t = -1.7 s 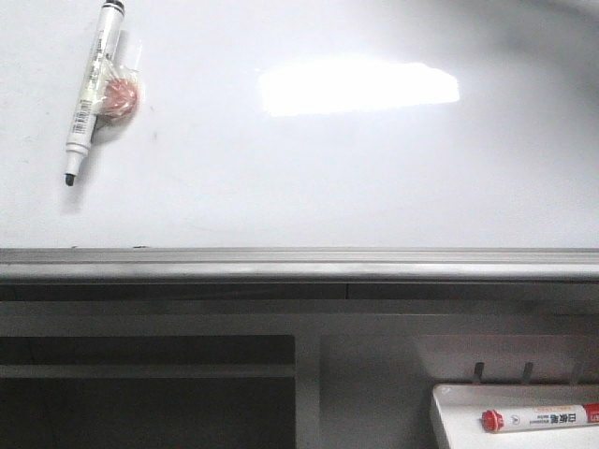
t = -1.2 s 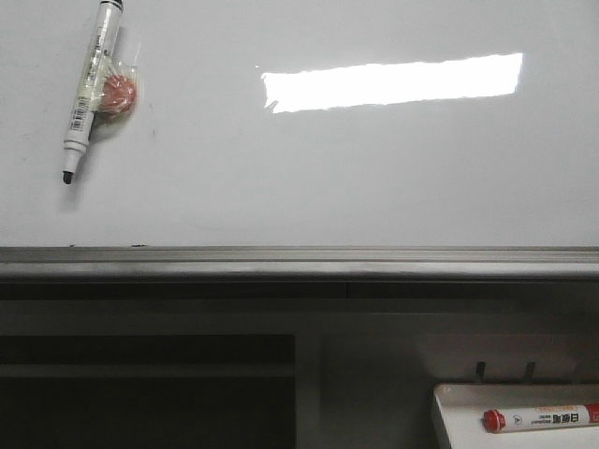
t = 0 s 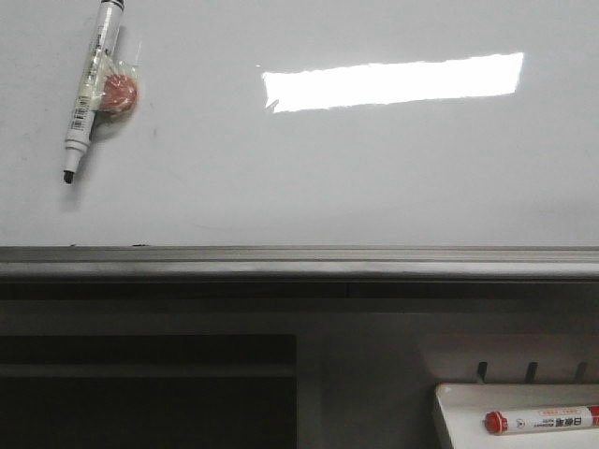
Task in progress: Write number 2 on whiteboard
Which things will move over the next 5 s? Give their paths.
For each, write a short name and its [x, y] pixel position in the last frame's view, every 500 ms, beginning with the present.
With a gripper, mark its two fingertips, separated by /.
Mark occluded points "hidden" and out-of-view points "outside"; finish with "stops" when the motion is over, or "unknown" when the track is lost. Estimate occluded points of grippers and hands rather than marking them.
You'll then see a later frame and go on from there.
black-tipped marker with taped red magnet: [95, 90] [95, 90] [95, 90] [95, 90] [95, 90] [97, 81] [108, 35] hidden hidden hidden hidden
black robot gripper: outside outside outside outside [36, 56]/[10, 75] [102, 121]/[57, 123] [99, 107]/[87, 76] outside outside outside outside

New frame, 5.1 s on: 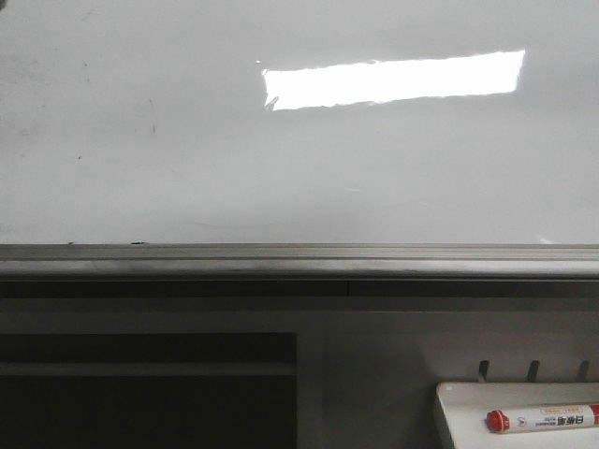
black-tipped marker with taped red magnet: hidden hidden hidden [348, 0] [317, 59] [312, 122] [430, 94] hidden hidden hidden hidden
black robot gripper: outside outside outside outside outside [292, 113]/[328, 110] [412, 84]/[447, 82] outside outside outside outside

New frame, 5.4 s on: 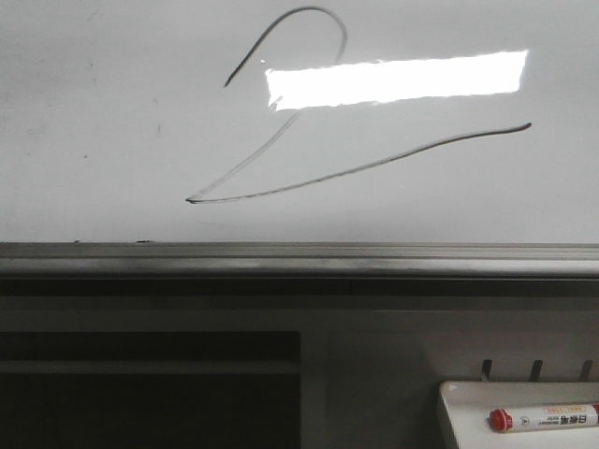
black-tipped marker with taped red magnet: hidden [131, 0] [153, 5] [176, 10] [187, 12] stops
black robot gripper: outside outside outside outside [198, 14]/[140, 31] [183, 0]/[118, 21] outside outside outside outside outside

